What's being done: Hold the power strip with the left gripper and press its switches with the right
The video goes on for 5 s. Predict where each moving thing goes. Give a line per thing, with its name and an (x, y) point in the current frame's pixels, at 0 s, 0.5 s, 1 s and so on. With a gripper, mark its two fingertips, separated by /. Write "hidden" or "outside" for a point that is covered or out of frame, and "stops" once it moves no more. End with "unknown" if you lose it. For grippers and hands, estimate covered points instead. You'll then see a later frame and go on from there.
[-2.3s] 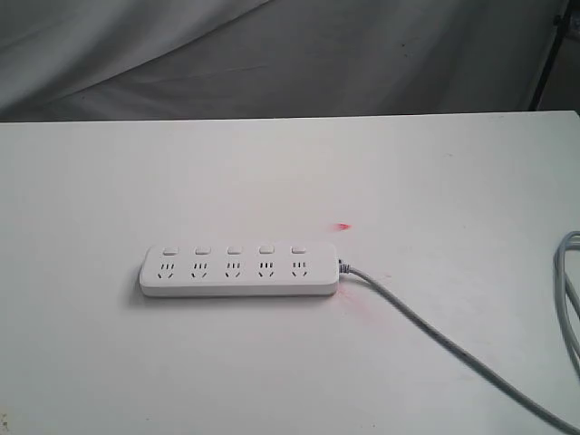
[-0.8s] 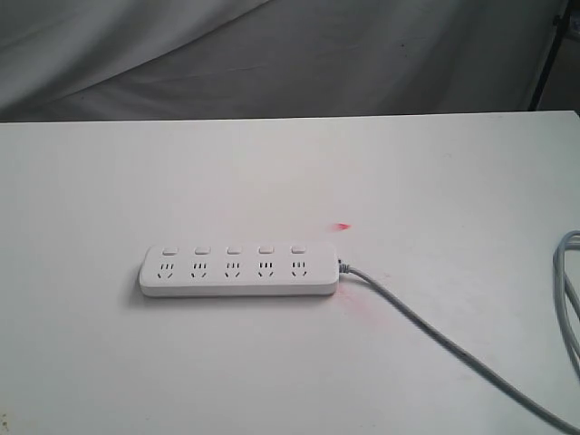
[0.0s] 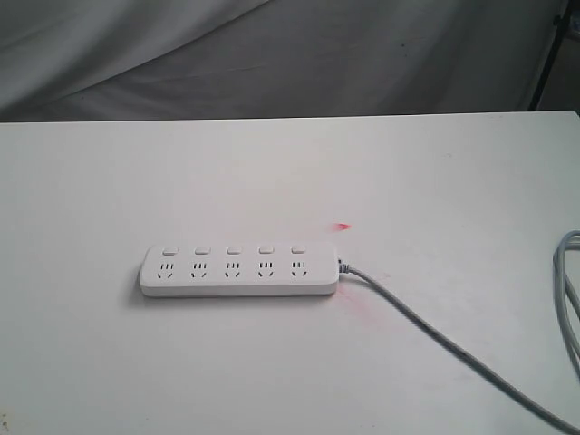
left gripper: outside outside outside outside (46, 202)/(34, 266) (103, 200)/(94, 263) (125, 211)/(118, 272) (147, 221)/(142, 282) (159, 230)/(155, 288) (163, 237)/(160, 294) (164, 241)/(162, 290)

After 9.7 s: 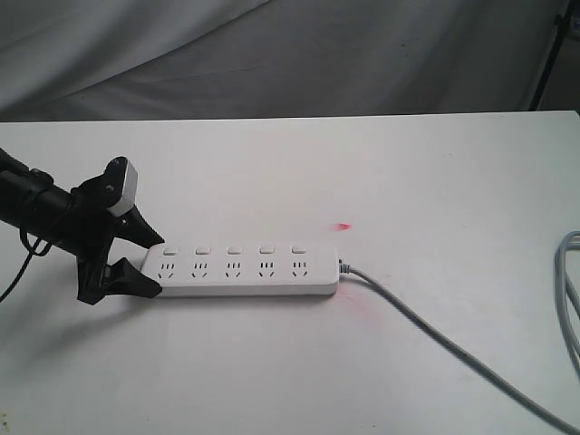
right gripper: outside (324, 34)/(330, 48) (234, 158)/(243, 167) (221, 177)/(230, 186) (197, 223)/(206, 230) (166, 236)/(174, 242) (160, 236)/(168, 243) (161, 235)/(169, 242) (161, 234)/(169, 241) (155, 237)/(164, 243) (156, 244)/(165, 250)

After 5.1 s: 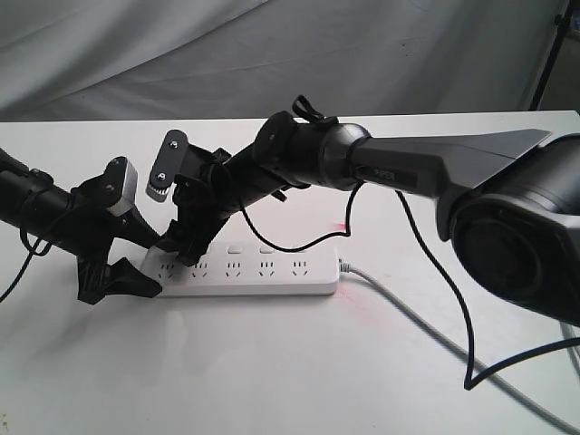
right gripper: (157, 246)/(166, 251) (159, 246)/(167, 251) (160, 245)/(168, 250) (169, 243)/(177, 248) (182, 240)/(191, 245) (190, 240)/(200, 245) (190, 242)/(200, 248) (190, 240)/(200, 245) (192, 241)/(202, 247) stops

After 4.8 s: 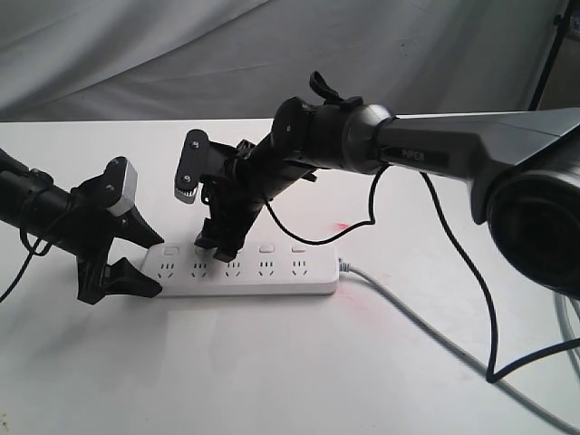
right gripper: (195, 244)/(205, 249) (193, 244)/(203, 248) (190, 244)/(200, 249) (196, 236)/(206, 240) (216, 213)/(227, 218) (222, 237)/(232, 243) (224, 242)/(235, 247) (220, 245)/(231, 250) (218, 245)/(228, 250) (217, 229)/(227, 234) (222, 215)/(233, 221)

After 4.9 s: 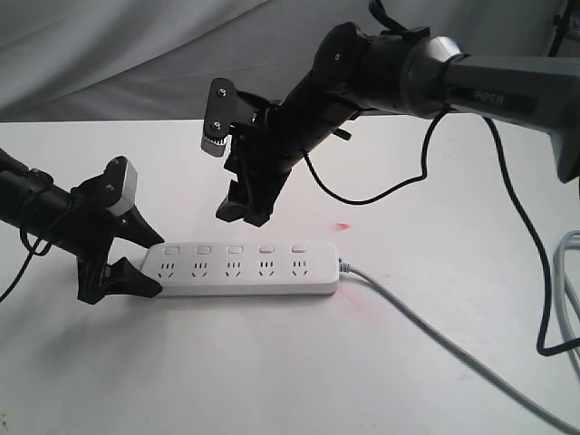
right gripper: (217, 216)/(227, 221) (246, 213)/(256, 218) (249, 227)/(260, 232) (253, 236)/(264, 242) (257, 244)/(268, 249) (258, 245)/(268, 250) (256, 242)/(267, 247) (256, 245)/(267, 251) (256, 248)/(267, 254) (258, 243)/(269, 249) (252, 226)/(263, 232)

